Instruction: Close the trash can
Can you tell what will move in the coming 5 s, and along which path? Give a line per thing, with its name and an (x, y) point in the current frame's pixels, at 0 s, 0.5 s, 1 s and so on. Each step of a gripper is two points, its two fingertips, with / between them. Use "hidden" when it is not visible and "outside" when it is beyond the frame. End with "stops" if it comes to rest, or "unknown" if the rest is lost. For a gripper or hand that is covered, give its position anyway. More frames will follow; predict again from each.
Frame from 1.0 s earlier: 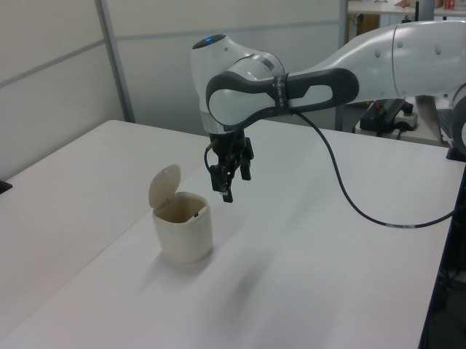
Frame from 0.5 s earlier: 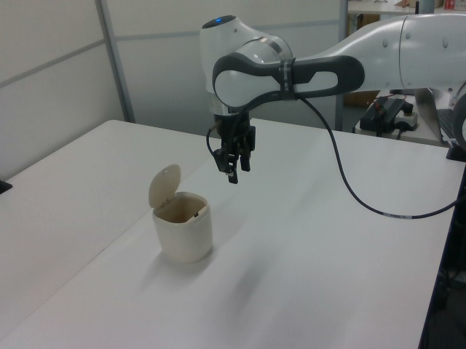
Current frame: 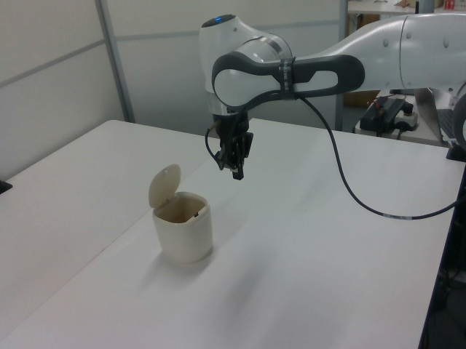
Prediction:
cream trash can lid: (165, 186) (165, 186) (165, 186) (165, 186) (165, 186) (176, 190) (181, 207) stops
gripper: (240, 177)/(238, 179) (236, 180)/(236, 180) (205, 168)/(204, 168) (165, 156)/(164, 156) (158, 167)/(158, 167) (175, 186)/(175, 186) (194, 205)/(194, 205) (195, 206)/(194, 206) (199, 187)/(198, 187) (220, 183)/(216, 186) (232, 179)/(217, 192)

